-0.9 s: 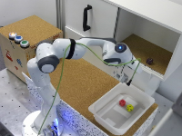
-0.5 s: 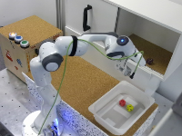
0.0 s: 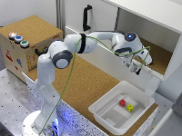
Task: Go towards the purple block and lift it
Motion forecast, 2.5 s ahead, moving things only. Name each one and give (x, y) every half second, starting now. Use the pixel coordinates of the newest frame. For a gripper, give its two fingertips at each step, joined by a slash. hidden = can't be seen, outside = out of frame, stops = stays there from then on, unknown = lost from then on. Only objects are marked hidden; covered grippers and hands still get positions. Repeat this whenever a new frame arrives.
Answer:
gripper: (147, 61)/(138, 55) (150, 61)/(142, 56) (152, 62)/(144, 57) (152, 62)/(146, 58) (151, 60)/(148, 58) (149, 60)/(145, 58)

